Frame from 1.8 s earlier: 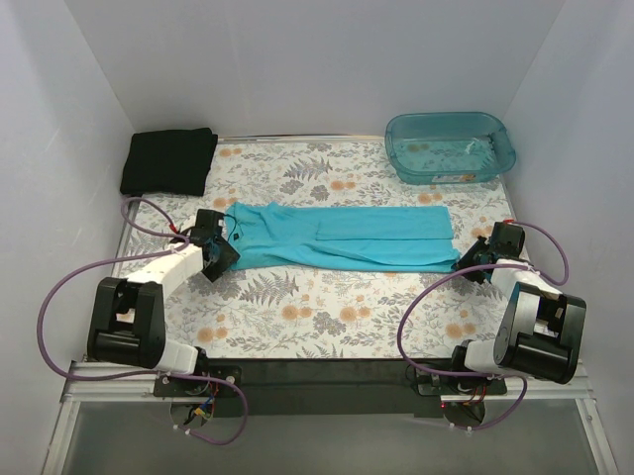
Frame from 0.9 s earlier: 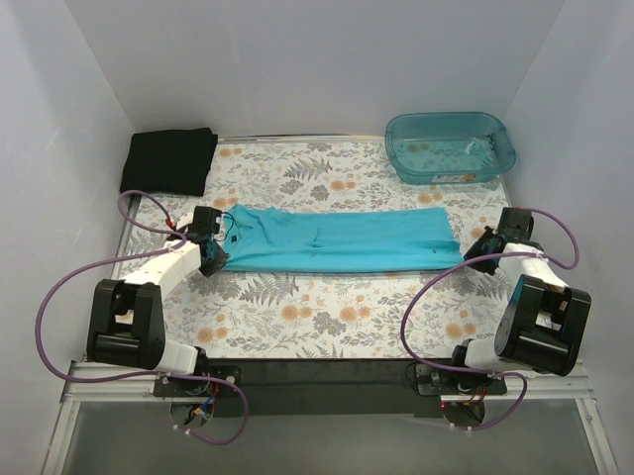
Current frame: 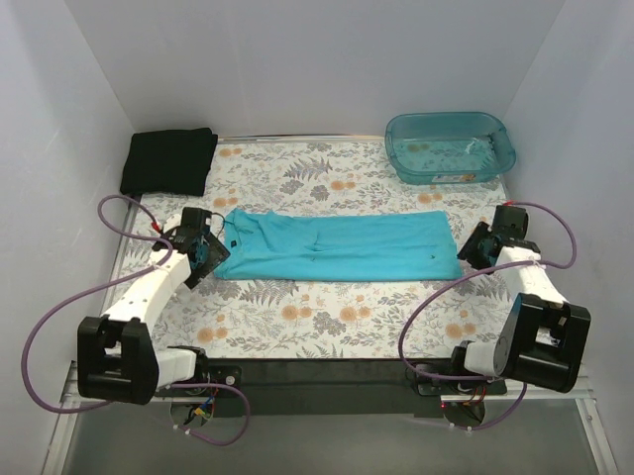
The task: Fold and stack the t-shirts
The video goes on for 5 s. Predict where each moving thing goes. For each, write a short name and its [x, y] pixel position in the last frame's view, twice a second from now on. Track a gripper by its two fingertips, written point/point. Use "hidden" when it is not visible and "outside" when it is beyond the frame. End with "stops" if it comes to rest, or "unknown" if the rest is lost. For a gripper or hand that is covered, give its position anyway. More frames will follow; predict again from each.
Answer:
turquoise t-shirt: [338, 246] [338, 246] [338, 248] [334, 251] [330, 251] stops
robot's left gripper: [199, 279]/[220, 260] [223, 267]/[236, 255] [217, 282]/[230, 266] [217, 256]/[236, 238] [239, 251]/[252, 241] [241, 257]/[253, 247] [240, 257]/[251, 248] [239, 257]/[251, 249] [239, 257]/[250, 249] [228, 254]/[246, 241] [236, 218]/[255, 212]
robot's right gripper: [460, 256]/[472, 264] [411, 247]/[422, 251] [428, 259]/[439, 264] [378, 225]/[386, 226] [314, 224]/[319, 225] [308, 233]/[311, 234] [309, 232]/[309, 232] [314, 230]/[314, 230] [318, 234]/[320, 234] [319, 227]/[325, 226] [313, 226]/[319, 225]

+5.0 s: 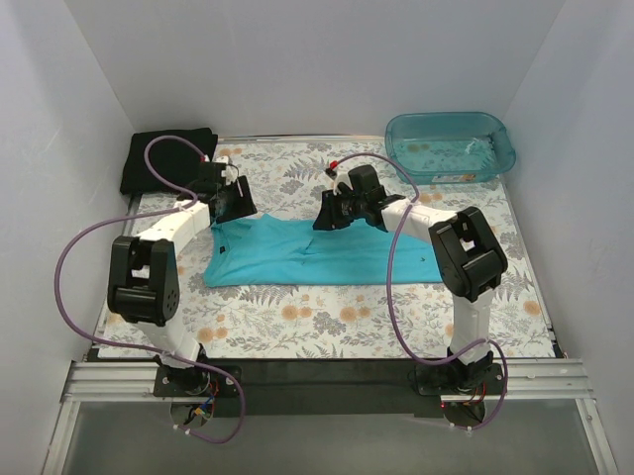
robot's left gripper: [236, 216]/[256, 210] [255, 206]/[268, 208] [261, 210]/[270, 213] [266, 214]/[271, 215] [267, 216]/[269, 217] [265, 214]/[268, 214] [263, 212]/[266, 213] [260, 209]/[263, 209] [256, 216]/[259, 217] [251, 222]/[254, 222] [246, 223]/[249, 223]
robot's right gripper: [313, 227]/[318, 225] [311, 232]/[316, 230] [311, 237]/[315, 235] [308, 235]/[312, 234] [307, 236]/[312, 236] [308, 236]/[313, 236] [311, 236]/[312, 236] [309, 230]/[309, 230] [305, 233]/[306, 232] [306, 239]/[306, 239] [300, 248]/[300, 247]

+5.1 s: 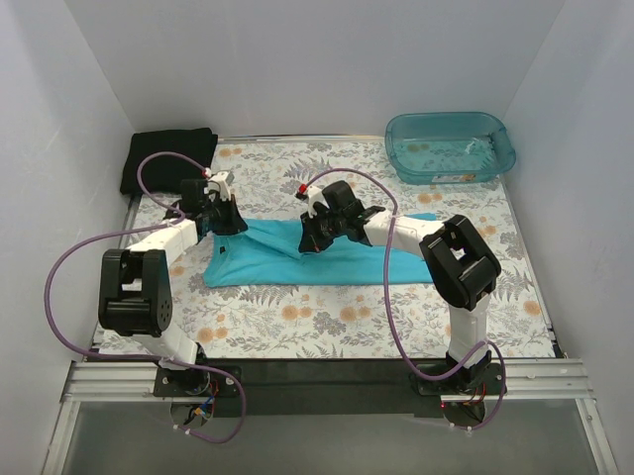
turquoise t-shirt: [326, 251] [326, 251] [326, 251] [328, 251] [328, 249] [326, 247] [318, 249] [316, 249] [315, 251] [312, 249] [306, 243]
robot's left gripper: [245, 227]/[248, 227] [241, 241]/[245, 240] [231, 237]/[245, 232] [234, 246]/[245, 236] [227, 271]/[238, 258] [230, 230]/[241, 219] [236, 181]/[251, 171] [260, 177]/[275, 170] [274, 211]/[288, 206] [277, 193]/[292, 190] [271, 183]/[297, 180]
robot's right gripper: [299, 249]/[300, 249] [297, 255]/[298, 255] [296, 268]/[299, 265] [325, 252]/[330, 249] [378, 276]/[389, 271] [362, 289]/[371, 283] [324, 307]/[333, 302] [346, 314]/[354, 309] [345, 320]/[352, 315] [312, 329]/[318, 323] [292, 309]/[299, 302]

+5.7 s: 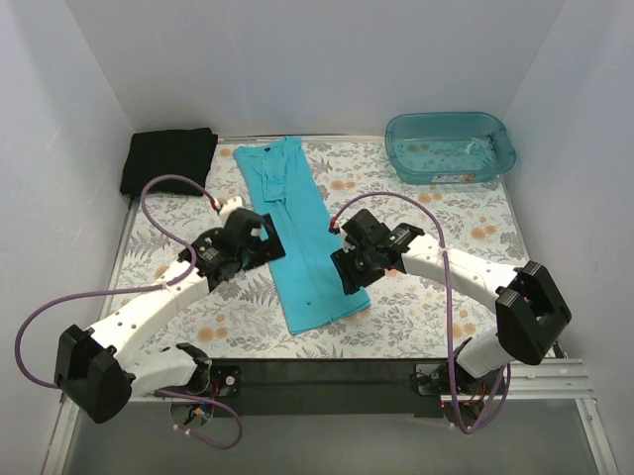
turquoise t-shirt: [298, 235] [298, 235] [298, 235] [298, 235] [298, 235] [301, 237] [304, 258] [297, 242] [294, 233] stops
robot's left gripper: [247, 262]/[281, 249] [269, 319]/[296, 310] [272, 329]/[300, 321] [276, 331]/[303, 325] [286, 330]/[302, 327] [297, 328]/[301, 328] [294, 365]/[300, 365] [278, 311]/[282, 309] [262, 269]/[266, 267] [261, 253]/[265, 252] [261, 254]/[266, 253]
robot's right gripper: [346, 291]/[359, 284] [362, 299]/[373, 294] [360, 300]/[369, 296] [363, 299]/[364, 299] [363, 299]/[363, 299] [364, 302]/[365, 302] [371, 328]/[372, 327] [352, 280]/[352, 279] [336, 243]/[337, 242] [337, 234]/[338, 234] [336, 233]/[337, 233]

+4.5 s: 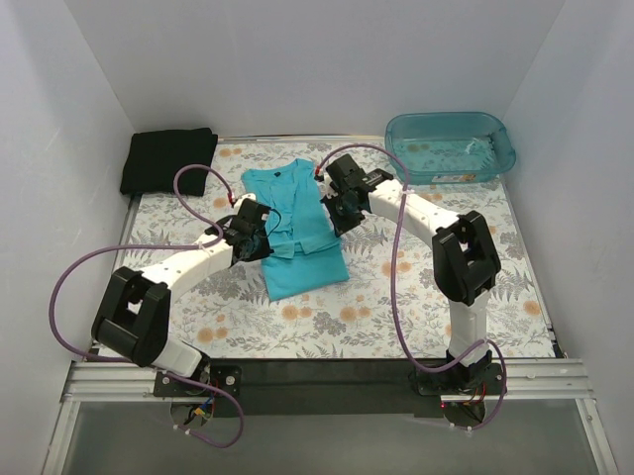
robot's left gripper: [261, 253]/[265, 251] [261, 254]/[266, 253] [249, 255]/[273, 248] [284, 279]/[293, 276] [287, 286]/[295, 284] [288, 287]/[296, 285] [287, 289]/[295, 286] [286, 290]/[295, 287] [287, 290]/[295, 287] [284, 294]/[295, 290] [271, 261]/[284, 255]
robot's right gripper: [337, 234]/[338, 234] [336, 233]/[337, 233] [335, 236]/[343, 233] [320, 252]/[324, 250] [317, 256]/[320, 255] [308, 239]/[312, 237] [315, 204]/[321, 201] [315, 244]/[320, 242] [308, 239]/[313, 237] [314, 214]/[319, 212] [326, 220]/[332, 218]

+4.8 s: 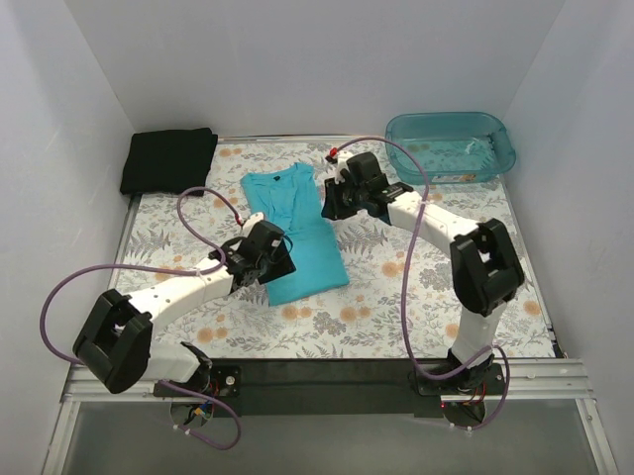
robot's left gripper: [277, 272]/[293, 266] [264, 250]/[276, 245] [257, 230]/[269, 222] [264, 251]/[271, 244] [258, 239]/[268, 230] [274, 283]/[282, 277] [271, 291]/[276, 288] [272, 286]/[277, 283] [270, 290]/[274, 287] [269, 290]/[273, 288] [260, 298]/[268, 293]
robot's right gripper: [322, 214]/[328, 212] [333, 239]/[338, 237] [322, 231]/[327, 229] [317, 231]/[321, 231] [321, 227]/[324, 227] [297, 269]/[299, 268] [289, 287]/[289, 286] [289, 289]/[289, 289] [301, 288]/[301, 289] [330, 282]/[331, 283] [344, 277]/[345, 277]

